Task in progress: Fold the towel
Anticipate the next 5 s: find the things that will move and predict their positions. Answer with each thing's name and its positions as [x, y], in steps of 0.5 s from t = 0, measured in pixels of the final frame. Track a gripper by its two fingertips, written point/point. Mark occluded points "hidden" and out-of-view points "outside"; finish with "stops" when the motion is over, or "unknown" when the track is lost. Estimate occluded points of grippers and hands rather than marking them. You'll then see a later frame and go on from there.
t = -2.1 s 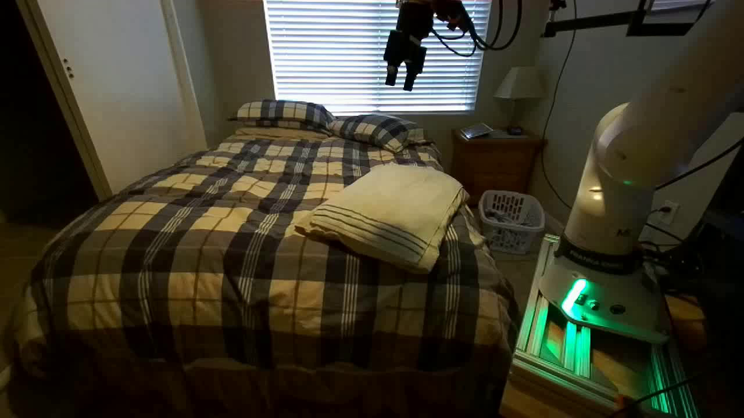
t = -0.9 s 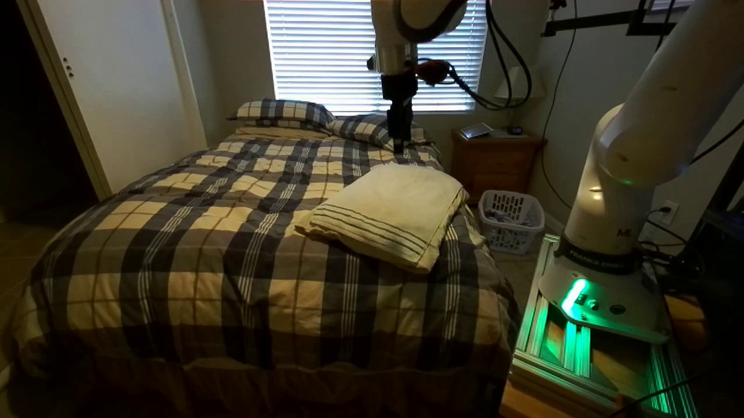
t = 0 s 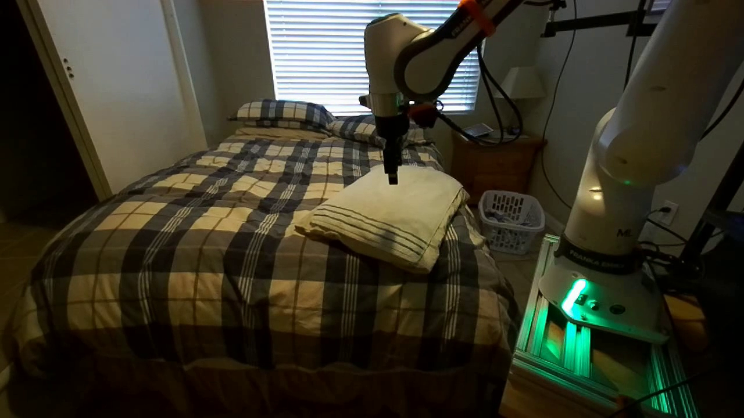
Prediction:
gripper: [398, 165]/[393, 182] [398, 165]/[393, 182] [399, 167]/[396, 186] [415, 194]/[415, 218] [395, 195]/[388, 219] [397, 201]/[391, 225] [408, 212]/[404, 237] [417, 225]/[412, 251] [417, 236]/[412, 262] [415, 246]/[411, 268] [415, 247]/[412, 262]

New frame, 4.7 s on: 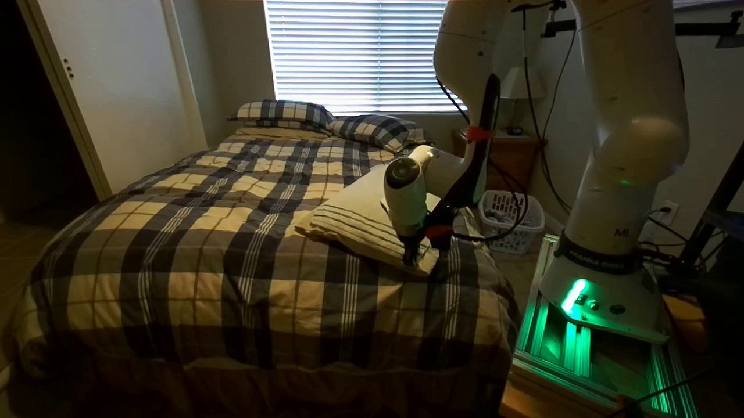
white striped towel: [391, 209] [391, 209] [391, 207] [391, 205] [391, 204] [390, 203] [389, 199] [392, 194] [393, 193] [396, 190] [401, 184]
gripper: [415, 247]/[412, 264] [414, 249]/[412, 260] [411, 247]/[411, 249] [409, 231]/[408, 239] [408, 229]/[407, 236] [406, 226]/[405, 231] [404, 219]/[403, 221] [408, 184]/[408, 186] [412, 177]/[411, 179] [416, 169]/[415, 171] [417, 146]/[417, 148]

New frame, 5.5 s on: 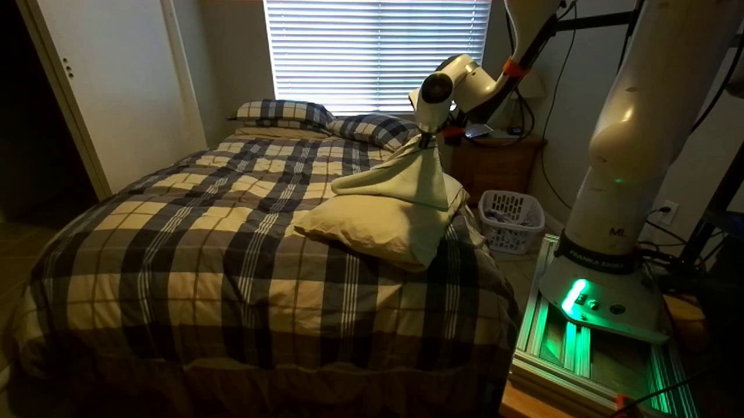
gripper: [425, 137]/[425, 139] [427, 136]/[426, 138] [429, 125]/[429, 127] [432, 117]/[431, 119] [429, 120]/[428, 121] [429, 117]/[429, 119] [425, 118]/[424, 120] [420, 123]/[419, 124] [413, 128]/[413, 129] [408, 132]/[406, 135] [408, 130]/[401, 142]

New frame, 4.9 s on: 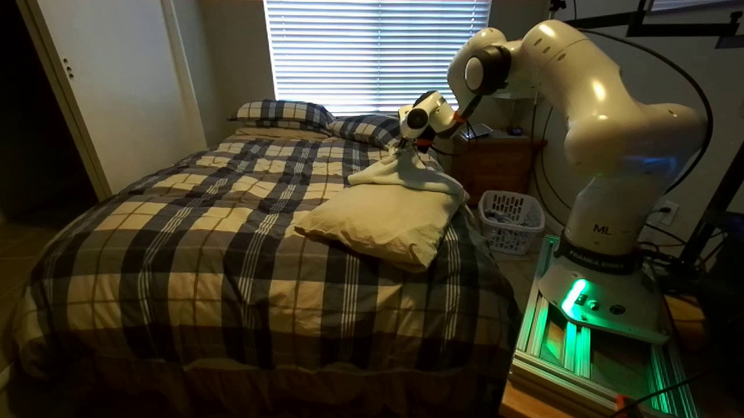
gripper: [408, 131]/[403, 141] [410, 126]/[400, 143] [425, 126]/[415, 143] [440, 129]/[430, 145] [449, 138]/[437, 150] [459, 149]/[447, 157] [469, 159]/[457, 167] [469, 167]/[459, 172] [468, 169]/[457, 173] [469, 179]/[458, 179] [469, 182]/[459, 182]

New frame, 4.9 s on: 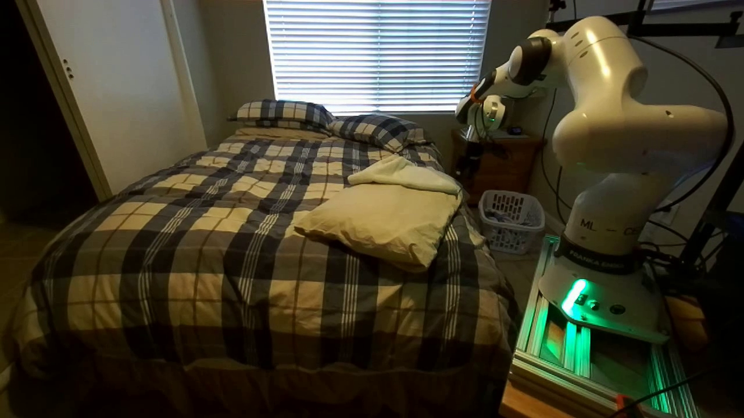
gripper: [470, 180]/[459, 180] [465, 183]/[454, 182] [465, 184]/[455, 183] [466, 185]/[455, 183] [460, 188]/[454, 186] [456, 185]/[455, 185] [454, 179]/[454, 179] [454, 177]/[452, 176] [455, 175]/[454, 175] [450, 162]/[449, 162] [435, 159]/[434, 159]

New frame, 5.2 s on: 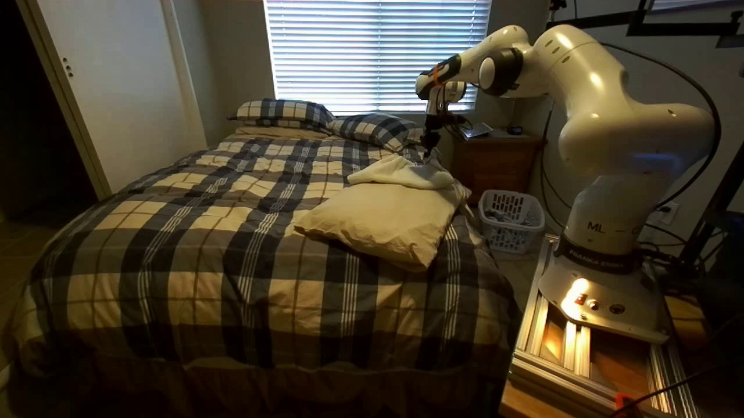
white striped towel: [403, 173] [402, 173] [400, 172] [398, 172] [396, 172] [394, 173] [391, 173] stops
gripper: [428, 157]/[428, 157] [415, 152]/[415, 152] [407, 155]/[406, 155] [397, 154]/[397, 154] [390, 158]/[390, 158] [387, 160]/[387, 160] [378, 161]/[378, 161] [371, 163]/[371, 163] [368, 163]/[367, 164] [368, 159]/[365, 160] [378, 150]/[374, 153]

